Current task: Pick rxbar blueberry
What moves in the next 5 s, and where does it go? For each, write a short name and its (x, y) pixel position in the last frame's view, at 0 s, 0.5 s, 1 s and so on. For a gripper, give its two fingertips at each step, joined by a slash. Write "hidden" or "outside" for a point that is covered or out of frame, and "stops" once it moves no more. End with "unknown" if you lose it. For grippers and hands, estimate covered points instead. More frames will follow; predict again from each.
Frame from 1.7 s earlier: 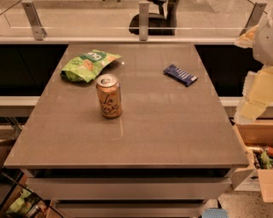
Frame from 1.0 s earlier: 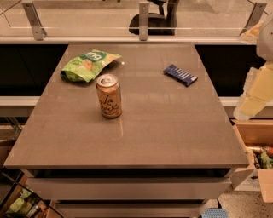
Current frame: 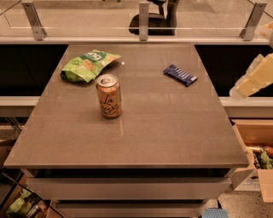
robot gripper: (234, 95)/(261, 31) (225, 89)/(261, 36) (219, 87)/(258, 39) (215, 87)/(255, 42) (208, 89)/(248, 50) (202, 90)/(241, 56) (197, 91)/(234, 60) (193, 90)/(227, 62) (191, 89)/(221, 61) (186, 90)/(216, 64) (182, 91)/(211, 66)

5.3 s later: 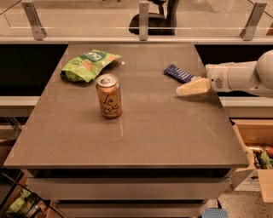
robot gripper: (179, 91)/(208, 68) (176, 89)/(205, 66) (173, 87)/(203, 65) (173, 88)/(203, 68) (173, 89)/(204, 69) (175, 85)/(200, 69) (179, 79)/(189, 71) stops

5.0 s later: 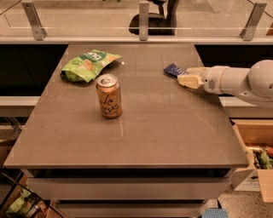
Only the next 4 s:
blue rxbar blueberry bar: (180, 75) (180, 73) (180, 67) (182, 62) (186, 55) (186, 50) (186, 44) (181, 40) (177, 36)
robot gripper: (180, 79)/(188, 71) (180, 77)/(188, 69) (180, 72)/(189, 64) (182, 67)/(191, 58) (186, 59)/(195, 51) (187, 53)/(195, 44) (187, 47)/(195, 38) (183, 44)/(191, 33) (180, 40)/(186, 27)

